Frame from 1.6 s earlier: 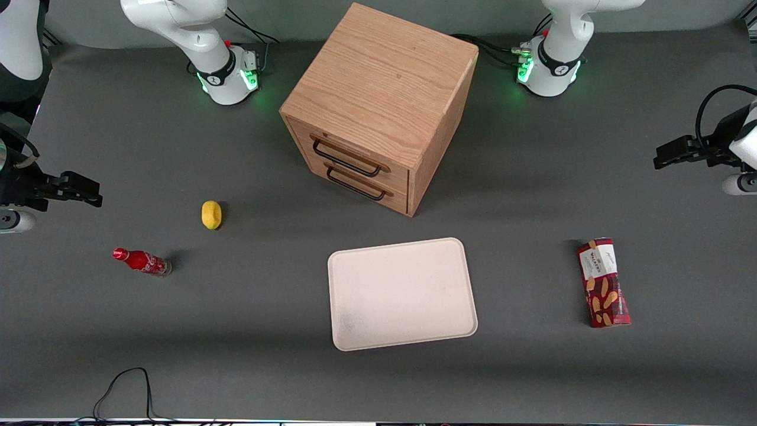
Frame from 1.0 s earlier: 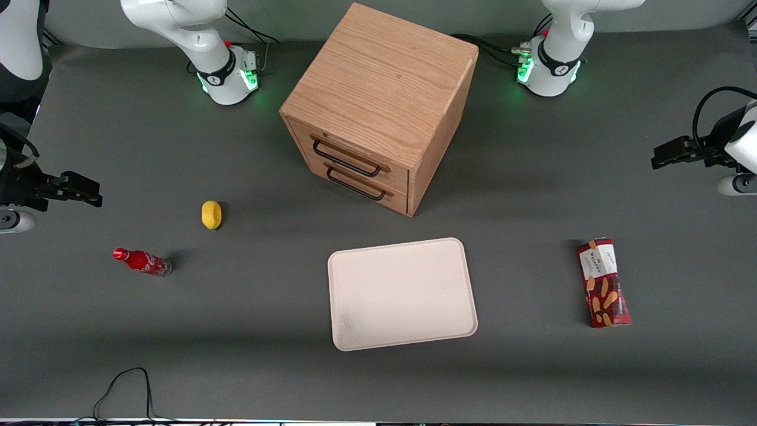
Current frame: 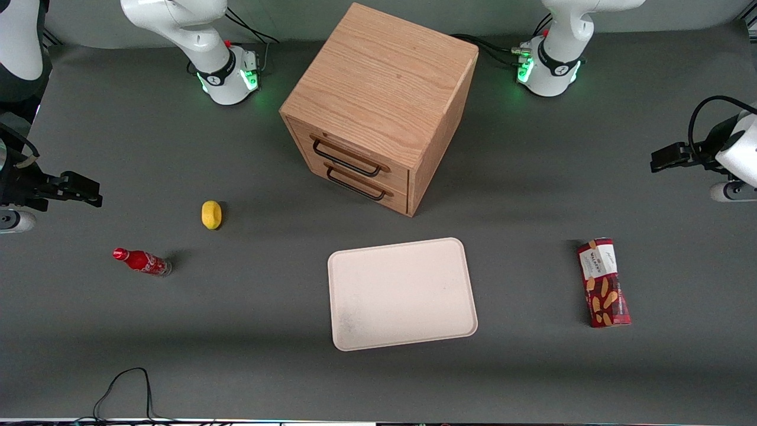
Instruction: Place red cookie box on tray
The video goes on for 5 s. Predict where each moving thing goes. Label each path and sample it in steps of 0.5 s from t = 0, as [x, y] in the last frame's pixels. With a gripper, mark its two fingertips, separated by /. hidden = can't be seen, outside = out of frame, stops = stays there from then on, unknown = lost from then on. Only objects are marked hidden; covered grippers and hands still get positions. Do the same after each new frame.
red cookie box: [603, 283] [603, 283] [603, 283] [603, 283] [603, 283] [603, 283] [603, 283] [603, 283] [603, 283] [604, 283] [628, 258]
gripper: [653, 168]/[702, 166] [649, 172]/[698, 170] [668, 203]/[719, 200] [659, 272]/[705, 268] [630, 309]/[670, 306] [604, 304]/[640, 301] [589, 294]/[623, 292] [595, 295]/[629, 292] [597, 290]/[614, 289] [602, 289]/[604, 289] [630, 276]/[633, 276]

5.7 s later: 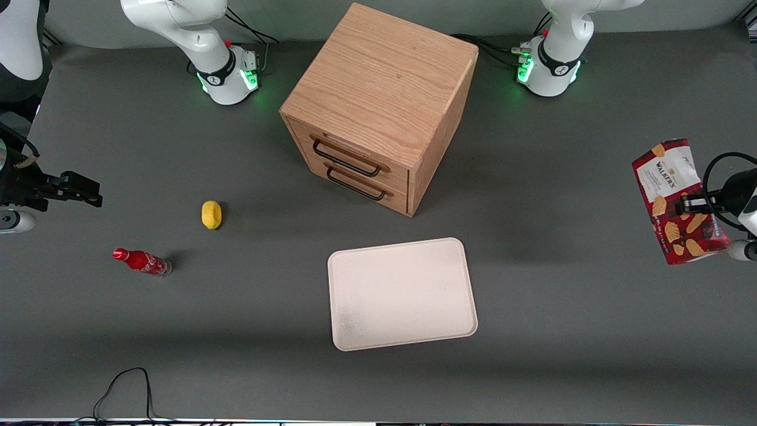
red cookie box: [680, 201] [576, 212] [470, 245] [458, 271] [458, 281] stops
gripper: [676, 210]/[679, 210] [577, 217]/[580, 217] [467, 254]/[470, 254] [453, 281]/[455, 281] [458, 287]/[460, 287] [454, 290]/[467, 289] [444, 290]/[478, 288] [451, 292]/[486, 289] [507, 272]/[546, 270] [604, 213]/[650, 208] [632, 181]/[679, 174]

